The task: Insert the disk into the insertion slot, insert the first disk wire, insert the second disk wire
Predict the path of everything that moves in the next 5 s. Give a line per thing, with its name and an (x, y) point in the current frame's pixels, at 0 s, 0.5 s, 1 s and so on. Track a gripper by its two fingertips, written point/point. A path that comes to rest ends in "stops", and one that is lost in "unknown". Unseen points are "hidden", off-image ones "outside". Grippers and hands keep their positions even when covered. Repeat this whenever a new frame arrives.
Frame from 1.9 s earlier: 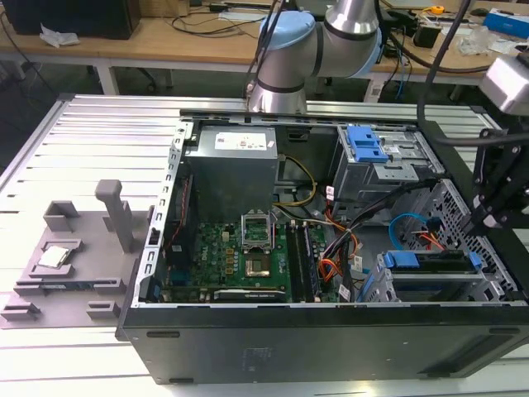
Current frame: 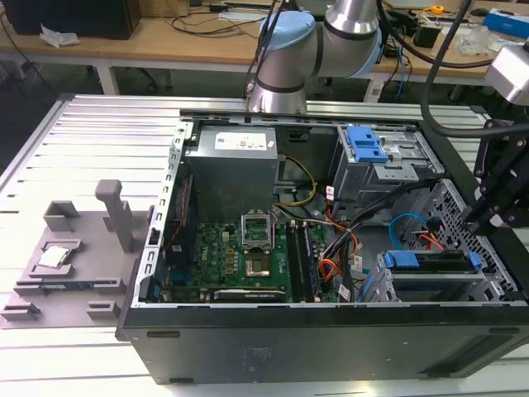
gripper: (471, 222)/(474, 227) (458, 216)/(464, 226) (424, 214)/(429, 224) (420, 217)/(426, 227) (422, 220)/(424, 224) (423, 221)/(424, 224) (425, 228)/(427, 231) (421, 221)/(431, 238) (417, 213)/(427, 229) (420, 215)/(431, 232) (421, 215)/(431, 232)

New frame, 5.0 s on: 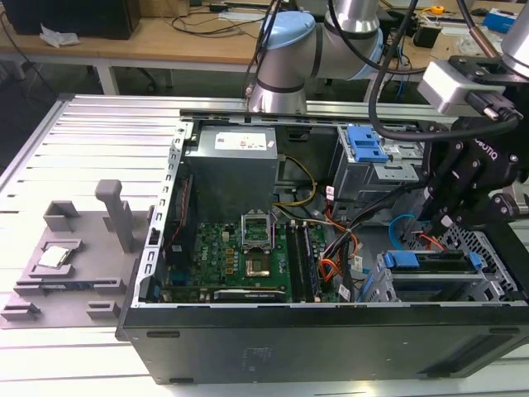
blue SATA data cable: (411, 227) (412, 226) (415, 225) (420, 226) (420, 231) (419, 234) (417, 236) stops
gripper: (421, 215)/(431, 232) (424, 221)/(427, 226) (426, 221)/(429, 226) (436, 225)/(439, 229) (438, 230)/(441, 235) (437, 237)/(440, 242) (434, 241)/(437, 246) (432, 244)/(435, 249) (432, 246)/(434, 251) stops

